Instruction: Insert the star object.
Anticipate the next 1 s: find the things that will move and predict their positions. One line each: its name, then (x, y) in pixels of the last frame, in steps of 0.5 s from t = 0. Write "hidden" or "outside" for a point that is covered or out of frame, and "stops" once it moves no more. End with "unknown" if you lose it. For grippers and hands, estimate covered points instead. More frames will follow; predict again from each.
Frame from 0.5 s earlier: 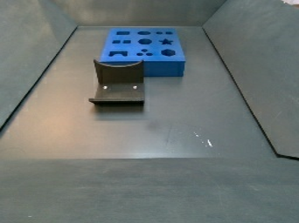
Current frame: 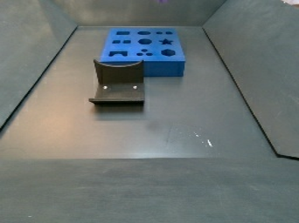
purple star peg: (163, 1) (167, 13) (168, 22)

